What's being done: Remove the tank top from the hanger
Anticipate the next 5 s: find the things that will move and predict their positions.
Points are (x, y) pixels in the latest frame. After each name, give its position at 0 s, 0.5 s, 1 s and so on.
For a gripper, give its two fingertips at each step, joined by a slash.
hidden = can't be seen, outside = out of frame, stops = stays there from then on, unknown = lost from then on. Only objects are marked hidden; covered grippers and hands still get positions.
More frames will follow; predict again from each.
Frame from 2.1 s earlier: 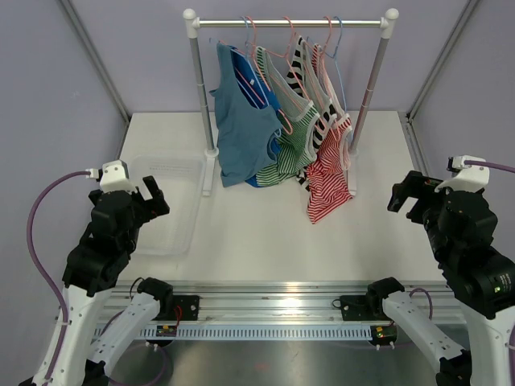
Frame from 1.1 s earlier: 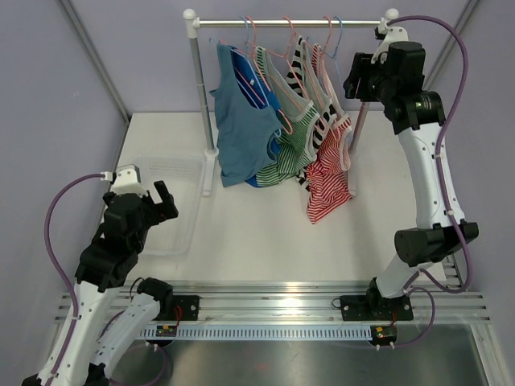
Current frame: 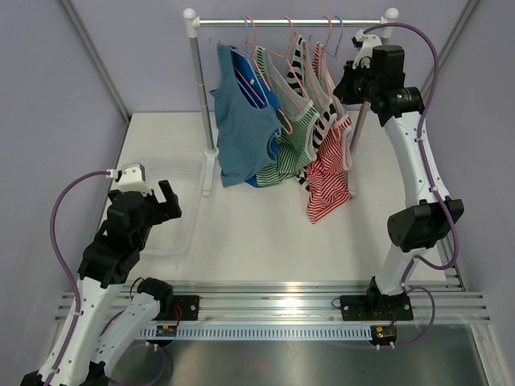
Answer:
red-and-white striped tank top: (329, 151) (332, 139) (344, 149) (357, 172) (362, 211) (351, 223) (345, 222) (328, 215) (316, 211) (312, 211) (310, 213)
light blue wire hanger: (332, 75) (346, 64) (373, 92) (394, 132) (393, 178) (371, 193) (364, 197) (351, 201) (338, 197) (336, 196) (336, 190)
robot's left gripper: (144, 202)/(176, 196) (145, 202)/(176, 196) (148, 199)/(179, 194) (176, 180)/(205, 180) (272, 156)/(299, 173) (319, 141)/(342, 159) (324, 141)/(324, 141) (284, 136)/(284, 136) (268, 142)/(269, 142) (269, 140)/(269, 140) (259, 138)/(259, 138)
robot's right gripper: (337, 92)/(337, 92) (349, 81)/(349, 81) (370, 97)/(370, 97) (400, 150)/(400, 150) (390, 202)/(390, 202) (373, 211)/(373, 211) (371, 212)/(371, 212) (363, 223)/(363, 223) (350, 219)/(350, 219) (345, 211)/(345, 211) (353, 221)/(353, 221)

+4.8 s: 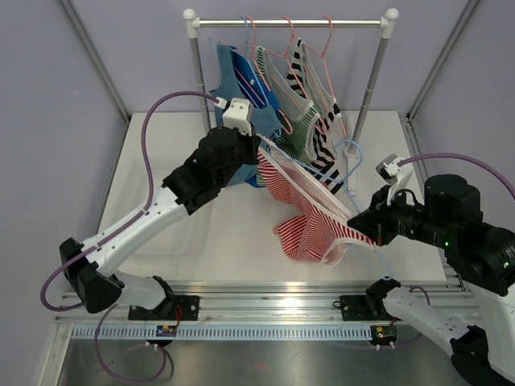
red-and-white striped tank top: (310, 209) (310, 221) (301, 232) (294, 239) (291, 240) (291, 240) (291, 240) (291, 240) (291, 240) (291, 240) (283, 242)
light blue wire hanger: (336, 199) (334, 171) (371, 120) (374, 118) (361, 117) (356, 80) (356, 73) (356, 76) stops
robot's left gripper: (257, 137)/(258, 137) (262, 157)/(262, 157) (255, 197)/(255, 197) (245, 207)/(265, 212) (223, 198)/(251, 204) (214, 204)/(243, 211) (219, 205)/(248, 213) (259, 209)/(287, 222) (294, 225)/(317, 242) (304, 243)/(313, 251) (291, 231)/(291, 231)
robot's right gripper: (350, 221)/(350, 221) (351, 210)/(351, 210) (344, 140)/(344, 140) (393, 143)/(393, 143) (370, 140)/(370, 140) (359, 93)/(359, 93) (356, 90)/(357, 90) (350, 97)/(381, 99) (375, 136)/(410, 138) (359, 154)/(389, 150) (360, 157)/(390, 149)

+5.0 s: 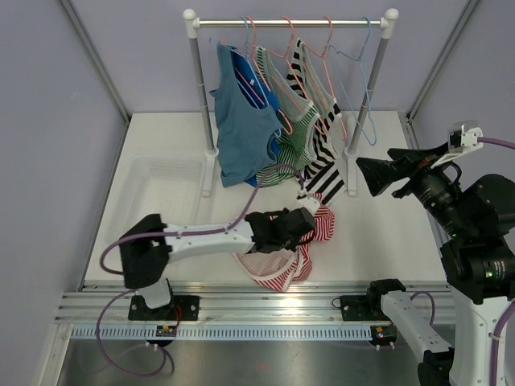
red-and-white striped tank top: (285, 244) (249, 210) (186, 172) (174, 195) (165, 209) stops
black-and-white striped tank top: (317, 132) (317, 132) (317, 132) (317, 132) (317, 132) (317, 132) (317, 132) (317, 132) (316, 133) (319, 125) (328, 131)
pink wire hanger: (322, 77) (322, 77) (322, 77) (322, 77) (322, 77) (322, 77) (322, 77) (319, 78) (317, 78) (327, 64) (342, 81)
robot's left gripper: (293, 235)/(293, 235) (233, 189)/(234, 189) (159, 150)/(159, 150) (153, 175)/(153, 175) (132, 187)/(149, 178) (164, 176)/(195, 173) (173, 185)/(202, 185) (174, 186)/(204, 188) (177, 186)/(205, 189) (177, 186)/(206, 188) (187, 175)/(215, 179)
robot's right gripper: (360, 157)/(390, 149) (360, 153)/(390, 145) (354, 141)/(382, 135) (348, 139)/(375, 135) (343, 137)/(370, 134) (338, 118)/(361, 118) (328, 88)/(344, 86) (318, 90)/(324, 88) (321, 82)/(321, 82) (327, 73)/(327, 73) (342, 91)/(342, 91)

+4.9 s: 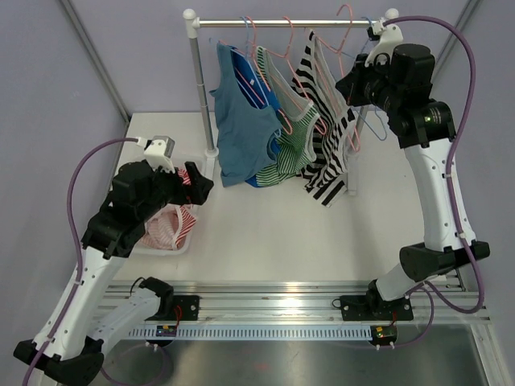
black-and-white striped tank top: (326, 127) (344, 158) (348, 191) (345, 202) (331, 203) (320, 224) (301, 238) (292, 244) stops
pink wire hanger: (338, 75) (371, 124) (377, 165) (372, 180) (355, 192) (358, 183) (379, 119) (369, 111) (349, 100) (337, 70) (332, 73)
robot's left gripper: (184, 179)/(212, 182) (246, 159)/(276, 171) (314, 118)/(344, 138) (326, 123)/(327, 124) (282, 112)/(282, 112) (270, 147)/(270, 147) (254, 193)/(254, 193) (234, 202)/(249, 207) (206, 199)/(237, 206) (197, 202)/(229, 209) (230, 205)/(259, 217)
robot's right gripper: (340, 84)/(340, 84) (374, 137)/(374, 137) (381, 181)/(381, 181) (377, 192)/(377, 192) (363, 211)/(363, 211) (369, 211)/(369, 211) (349, 138)/(349, 138) (373, 130)/(373, 130) (350, 109)/(350, 109) (338, 68)/(338, 68) (327, 89)/(342, 88)

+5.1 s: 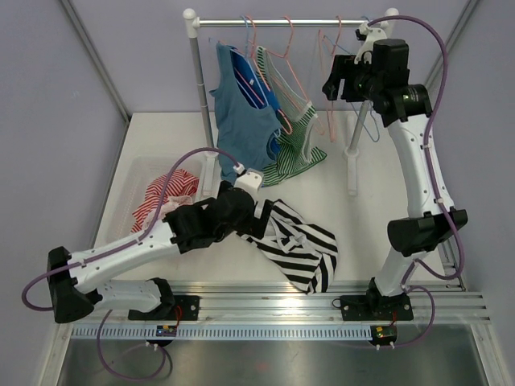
black-and-white striped tank top: (291, 244) (291, 244) (299, 244) (271, 230) (200, 190) (172, 190) (170, 198) (169, 203) stops
robot's left gripper: (239, 207)/(267, 220) (273, 223)/(294, 242) (285, 234)/(300, 248) (274, 225)/(274, 226) (197, 173)/(198, 173) (143, 204)/(144, 203) (154, 204)/(155, 203) (142, 204)/(165, 186) (145, 185)/(173, 174) (156, 185)/(186, 181) (159, 188)/(189, 185)
robot's right gripper: (325, 88)/(350, 88) (356, 114)/(392, 109) (355, 143)/(388, 135) (357, 143)/(390, 132) (357, 141)/(389, 130) (350, 140)/(381, 128) (325, 131)/(351, 125) (325, 110)/(352, 108) (301, 92)/(323, 87) (293, 88)/(302, 85) (289, 90)/(289, 90)

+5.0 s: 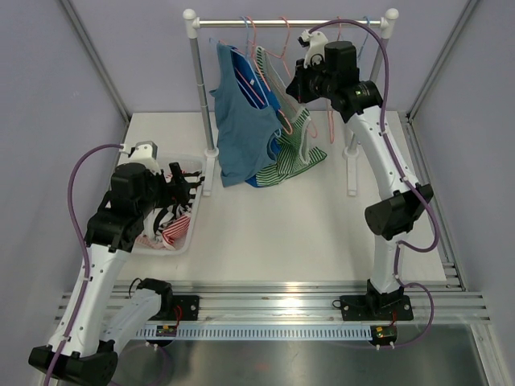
green-and-white striped tank top: (286, 130) (290, 123) (303, 137) (326, 183) (332, 205) (332, 210) (330, 206) (327, 204) (322, 203) (315, 211) (309, 227)
pink wire hanger: (286, 77) (297, 69) (316, 96) (356, 152) (363, 176) (363, 180) (362, 175) (359, 175) (355, 181) (355, 167) (361, 130)
robot's left gripper: (159, 188)/(189, 185) (160, 189)/(190, 185) (194, 165)/(223, 168) (270, 139)/(300, 153) (308, 130)/(328, 143) (309, 131)/(333, 146) (298, 131)/(322, 146) (307, 134)/(331, 149) (315, 137)/(315, 137) (282, 127)/(282, 127) (278, 168)/(278, 168)
robot's right gripper: (289, 90)/(289, 90) (297, 78)/(297, 78) (323, 113)/(323, 113) (365, 174)/(365, 174) (369, 199)/(369, 199) (368, 201)/(368, 201) (369, 193)/(369, 193) (363, 193)/(363, 193) (361, 195)/(361, 195) (364, 221)/(364, 221) (365, 190)/(365, 190)

